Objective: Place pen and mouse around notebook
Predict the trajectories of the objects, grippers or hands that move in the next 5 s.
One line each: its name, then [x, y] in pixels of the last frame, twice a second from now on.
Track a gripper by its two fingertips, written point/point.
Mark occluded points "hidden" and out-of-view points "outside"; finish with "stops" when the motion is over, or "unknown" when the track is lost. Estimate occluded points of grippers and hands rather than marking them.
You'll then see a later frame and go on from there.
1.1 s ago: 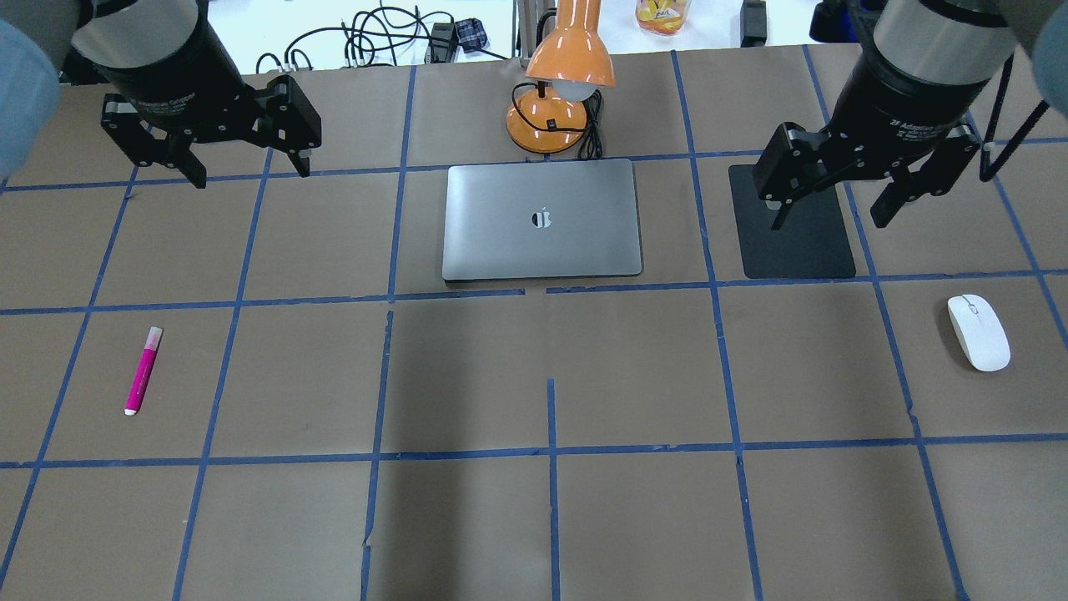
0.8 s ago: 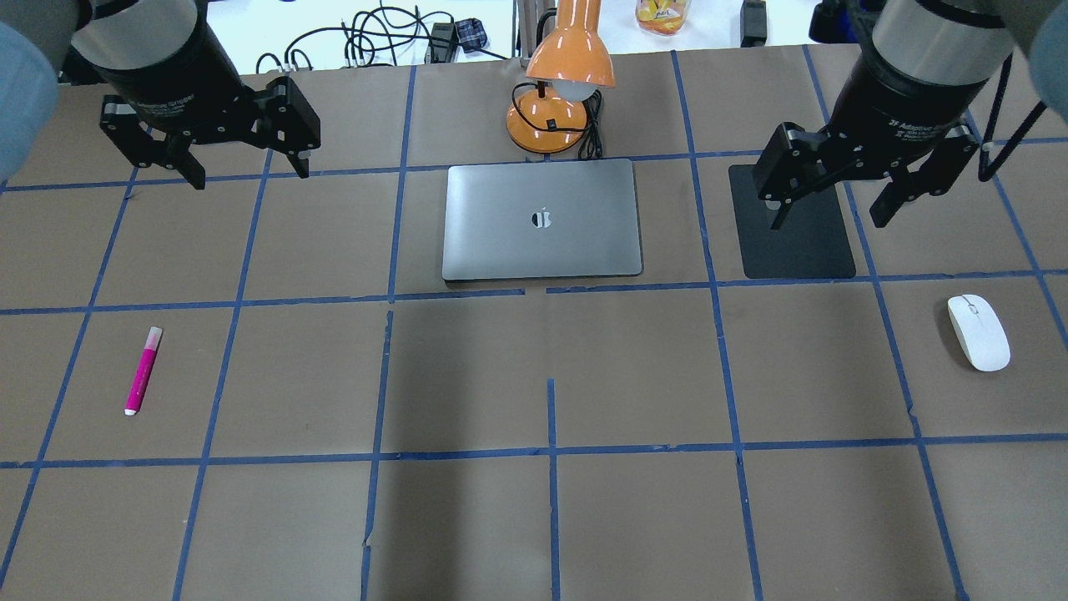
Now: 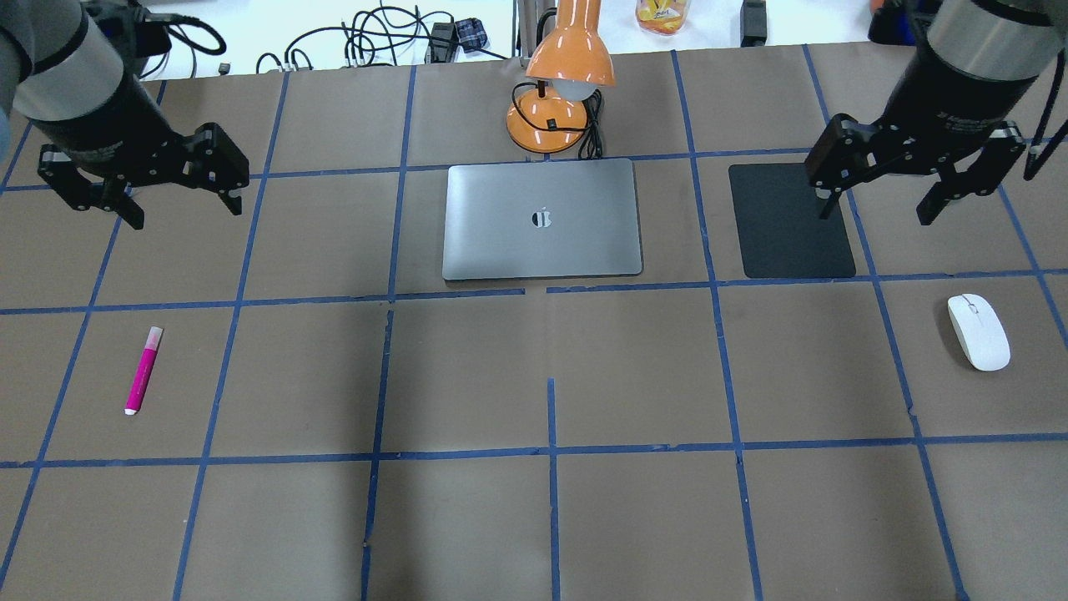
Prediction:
pink marker pen: [144, 371] [144, 371] [144, 370] [151, 365] [158, 360] [212, 337] [320, 319] [445, 337] [507, 330] [537, 337] [544, 346]
white computer mouse: [978, 332] [978, 332] [978, 332] [978, 332] [978, 332] [979, 332] [984, 321] [991, 291] [933, 250] [823, 213] [788, 208]
robot's left gripper: [133, 243]/[215, 233] [109, 311]/[172, 313] [111, 348]/[164, 353] [131, 357]/[170, 357] [149, 357]/[159, 357] [200, 325]/[210, 320] [310, 306]/[318, 297] [428, 330]/[433, 320] [506, 325]/[508, 314] [526, 333]/[527, 323] [522, 343]/[530, 302]
robot's right gripper: [860, 213]/[949, 219] [929, 249]/[1003, 247] [953, 293]/[1017, 284] [953, 309]/[1013, 300] [944, 318]/[1002, 311] [944, 322]/[997, 315] [953, 319]/[990, 315] [957, 281]/[996, 275] [877, 227]/[915, 223] [779, 192]/[815, 192] [766, 199]/[803, 199]

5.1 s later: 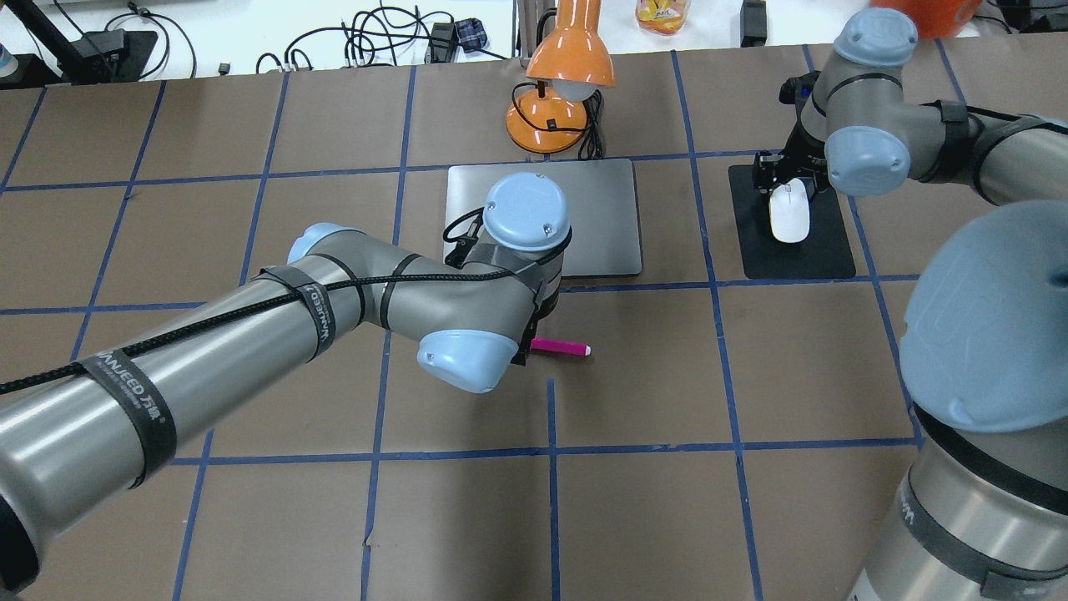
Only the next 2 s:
robot's left gripper: [519, 341]/[530, 297] [436, 279]/[491, 239] [297, 210]/[380, 192] [272, 199]/[356, 182] [271, 201]/[354, 188]
robot's right gripper: [765, 199]/[804, 199] [769, 184]/[829, 184] [793, 173]/[870, 176] [776, 189]/[865, 191] [783, 203]/[877, 204]

